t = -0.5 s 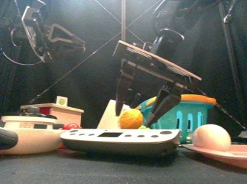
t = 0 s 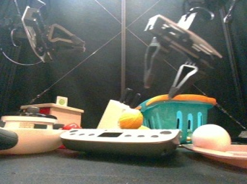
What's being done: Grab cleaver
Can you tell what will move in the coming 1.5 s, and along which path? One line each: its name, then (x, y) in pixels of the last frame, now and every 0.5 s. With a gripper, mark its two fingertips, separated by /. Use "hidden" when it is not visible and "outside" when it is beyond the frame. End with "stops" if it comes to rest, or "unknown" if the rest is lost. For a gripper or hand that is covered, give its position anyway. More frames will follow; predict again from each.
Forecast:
robot's right gripper: (150, 77)/(175, 90) (212, 111)/(226, 113) (217, 131)/(228, 133) (223, 138)/(231, 139)

